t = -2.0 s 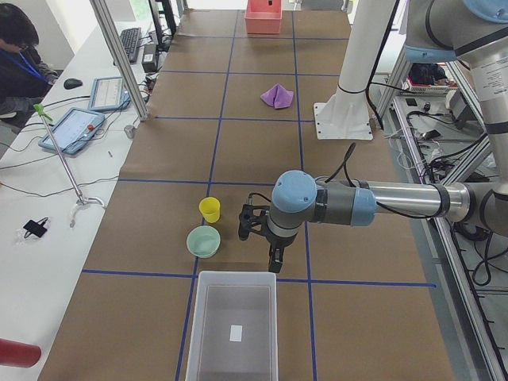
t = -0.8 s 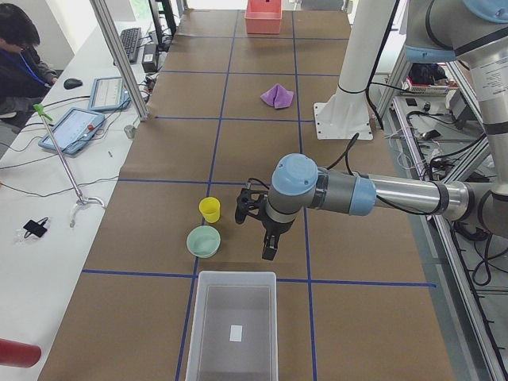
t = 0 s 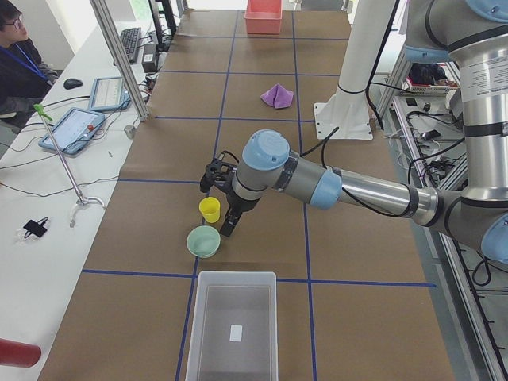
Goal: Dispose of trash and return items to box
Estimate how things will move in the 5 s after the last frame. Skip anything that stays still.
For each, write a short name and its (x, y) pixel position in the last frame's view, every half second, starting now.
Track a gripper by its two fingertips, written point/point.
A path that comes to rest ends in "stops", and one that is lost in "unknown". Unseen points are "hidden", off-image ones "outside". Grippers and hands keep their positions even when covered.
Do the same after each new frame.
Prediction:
yellow cup: (210, 210) (210, 210) (210, 210) (210, 210) (210, 210) (210, 209) (211, 209) (211, 209) (216, 236) (227, 288) (238, 316)
robot's left gripper: (221, 229)/(234, 204) (204, 226)/(218, 203) (193, 234)/(200, 211) (193, 229)/(198, 208) (199, 224)/(204, 207) (203, 221)/(206, 210) (206, 212)/(207, 212) (209, 204)/(209, 203) (207, 245)/(207, 244) (221, 299)/(221, 299) (234, 328)/(234, 328)
robot's right gripper: outside (255, 3)/outside (255, 7)/(253, 1) stops

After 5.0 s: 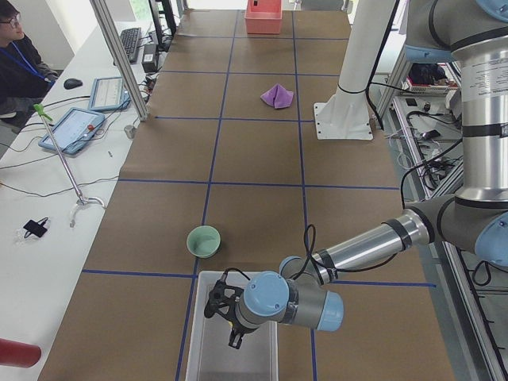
yellow cup: (239, 319) hidden hidden hidden (228, 348) stops
robot's left gripper: (235, 329)/(235, 328) (241, 339)/(241, 338) (227, 351)/(228, 350) (211, 353)/(219, 338) (184, 311)/(198, 279) (187, 259)/(197, 230) (189, 262)/(198, 237) (186, 268)/(196, 246) (191, 257)/(198, 242) (192, 244)/(192, 244) (185, 245)/(185, 244)

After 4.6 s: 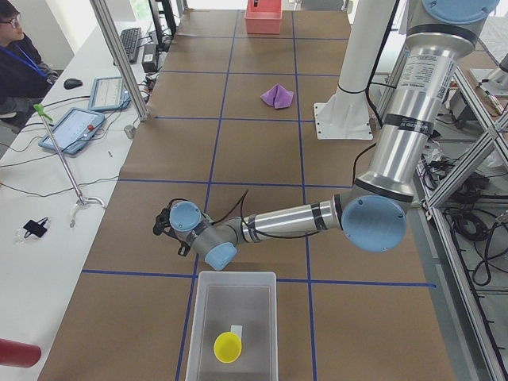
light green bowl: hidden hidden hidden (211, 274) (218, 285) (225, 296) (228, 299) (224, 291) (223, 289) (228, 296) (233, 302)
robot's left gripper: (190, 244)/(190, 243) (185, 248)/(186, 247) (191, 271)/(191, 270) (213, 312)/(213, 311) (223, 331)/(224, 331) (224, 328)/(224, 328) (222, 325)/(222, 325) (217, 318)/(218, 317) (215, 306)/(215, 305) (228, 316)/(230, 311) (222, 312)/(231, 285)

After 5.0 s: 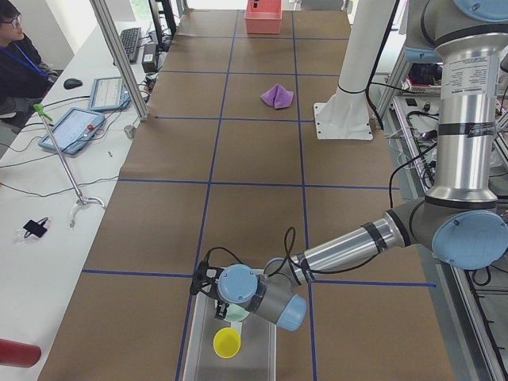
robot's left gripper: (220, 308)/(230, 280) (205, 243)/(214, 216) (212, 218)/(220, 192) (223, 229)/(229, 205) (226, 231)/(232, 206) (230, 236)/(235, 211) (228, 238)/(233, 213) (228, 237)/(234, 212) (228, 239)/(234, 215) stops
robot's right gripper: (255, 11)/(252, 5) (255, 12)/(254, 6) (256, 30)/(258, 24) (269, 56)/(271, 49) (279, 74)/(281, 66) (276, 85)/(279, 77) (276, 90)/(279, 84) (279, 92)/(282, 87) (278, 92)/(281, 87) (277, 92)/(280, 88) (276, 88)/(276, 88)

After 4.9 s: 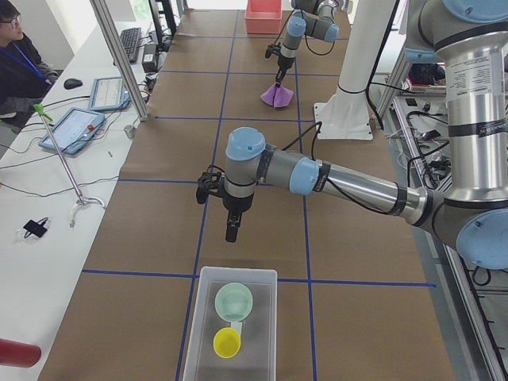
purple cloth: (277, 96) (271, 78) (264, 60) (262, 39) (259, 18) (258, 4) (262, 10) (264, 14) stops
robot's left gripper: (230, 241)/(235, 217) (235, 246)/(240, 222) (240, 253)/(243, 228) (243, 256)/(246, 231) (245, 257)/(247, 231) (245, 257)/(248, 232) (245, 257)/(248, 232) (246, 258)/(248, 232) (249, 259)/(251, 234) (256, 260)/(257, 234) (263, 260)/(263, 233)
robot's right gripper: (277, 89)/(277, 89) (273, 73)/(273, 73) (262, 44)/(262, 43) (256, 13)/(256, 13) outside outside outside outside (250, 2)/outside (250, 11)/(251, 5) (255, 21)/(255, 14)

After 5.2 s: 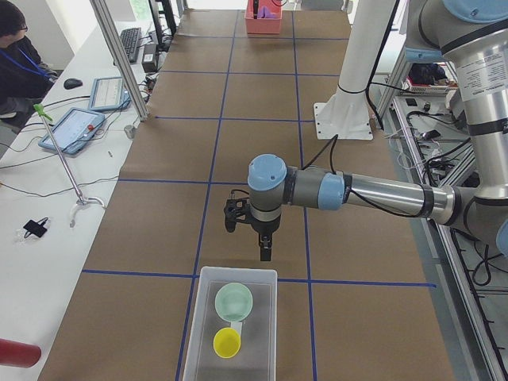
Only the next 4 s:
robot's left gripper: (265, 258)/(265, 232) (269, 263)/(269, 235) (269, 269)/(270, 240) stops
robot's right gripper: (256, 23)/(256, 16) (258, 19)/(255, 12) (259, 13)/(256, 7) (261, 10)/(260, 3) (262, 6)/outside stops

